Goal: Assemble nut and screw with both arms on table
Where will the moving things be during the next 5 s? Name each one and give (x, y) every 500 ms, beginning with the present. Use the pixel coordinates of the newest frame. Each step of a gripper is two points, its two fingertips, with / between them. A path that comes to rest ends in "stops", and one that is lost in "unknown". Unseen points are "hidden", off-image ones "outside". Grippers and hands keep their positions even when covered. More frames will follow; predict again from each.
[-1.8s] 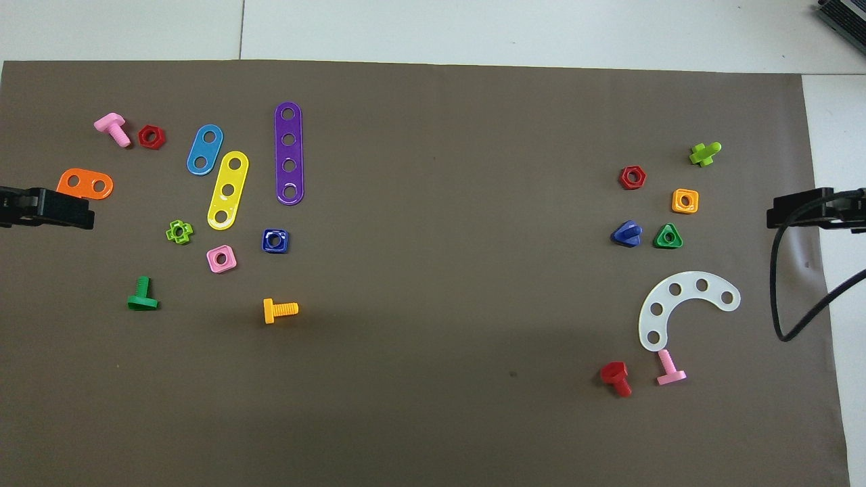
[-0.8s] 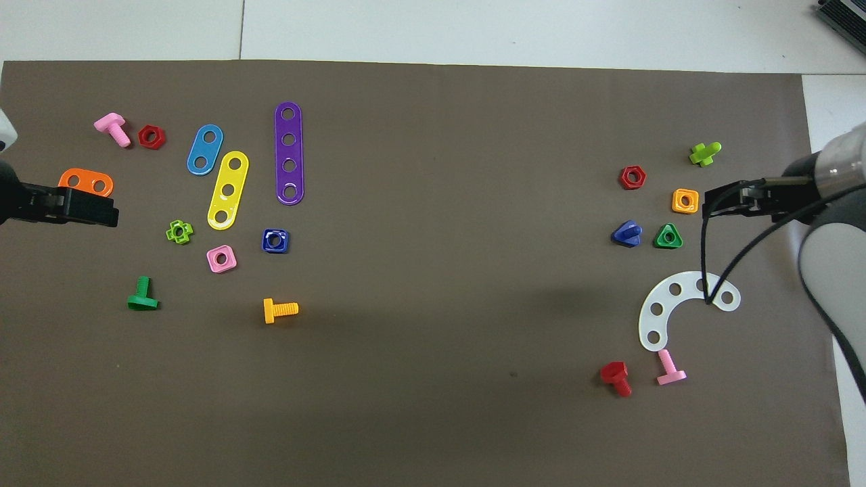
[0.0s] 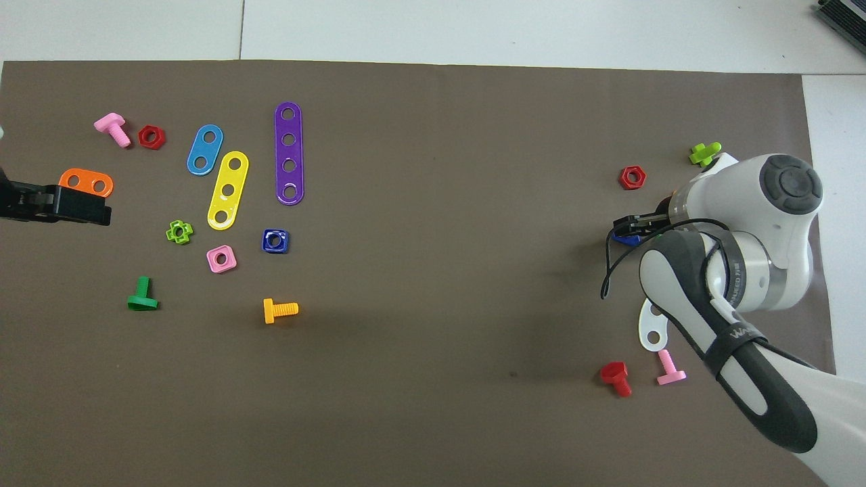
blue triangular-head screw: (626, 234) (626, 234) (626, 234) (626, 234) (608, 232) (547, 226) (486, 220) hidden hidden (421, 243) (421, 243)
robot's left gripper: (101, 214)/(24, 210) (101, 219)/(23, 216) (100, 221)/(23, 218) (103, 224)/(27, 221) (113, 222)/(39, 219) (114, 224)/(41, 221) (119, 228)/(45, 225) (130, 241)/(58, 237) (156, 245)/(86, 242) (183, 230)/(116, 230) (241, 205)/(184, 206)
robot's right gripper: (665, 227)/(622, 230) (650, 227)/(621, 229) (637, 228)/(616, 230) (637, 228)/(619, 230) (633, 228)/(624, 229) (619, 198)/(608, 198) (507, 208)/(496, 206) (435, 238)/(425, 235) (433, 239)/(414, 234) (488, 205)/(439, 188) (651, 167)/(591, 155)

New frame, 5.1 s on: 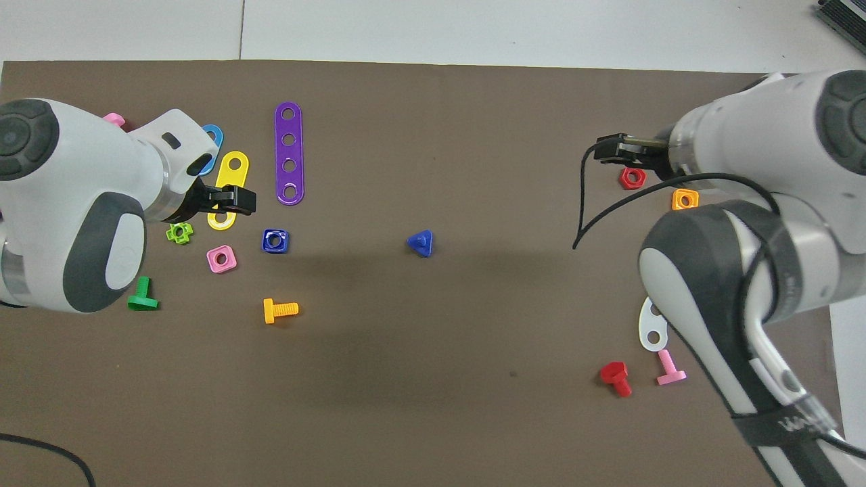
robot's left gripper: (245, 205)/(190, 206) (278, 228)/(231, 226) (292, 232)/(248, 229) (292, 234)/(251, 232) (292, 239)/(255, 237) (292, 239)/(256, 237) (291, 237)/(256, 236) (289, 238)/(257, 236) stops
robot's right gripper: (678, 168)/(616, 157) (824, 214)/(749, 206) (840, 234)/(762, 231) (827, 243)/(752, 239) (839, 243)/(761, 240) stops

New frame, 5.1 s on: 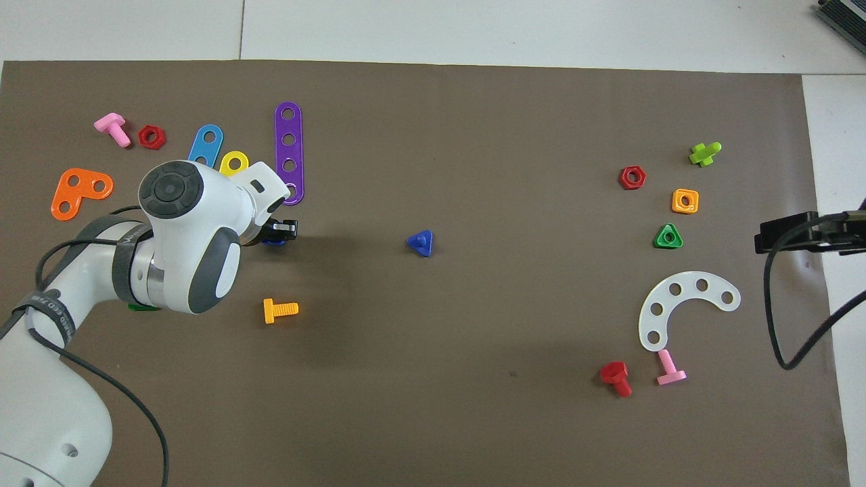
blue square nut: (273, 234) (306, 219) (359, 225) (398, 227) hidden hidden hidden hidden hidden hidden hidden
robot's left gripper: (284, 232)/(260, 231) (305, 211)/(280, 212) (372, 223)/(346, 224) (405, 222)/(379, 223) (422, 229)/(397, 229) (429, 227)/(404, 227) stops

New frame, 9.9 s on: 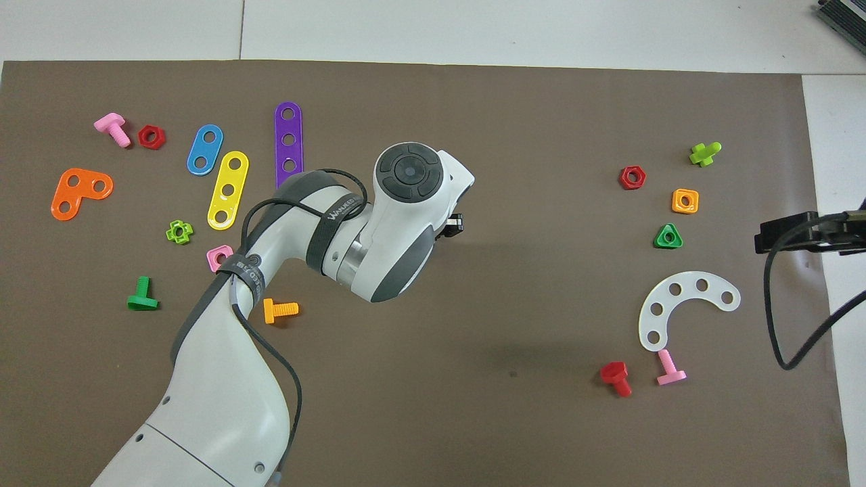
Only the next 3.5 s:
robot's left gripper: (432, 232)/(408, 233) (430, 236)/(406, 237) (428, 241)/(404, 242) (440, 233)/(394, 236) (392, 188)/(336, 196) (214, 179)/(146, 189) (107, 218)/(29, 231) (94, 222)/(14, 226)

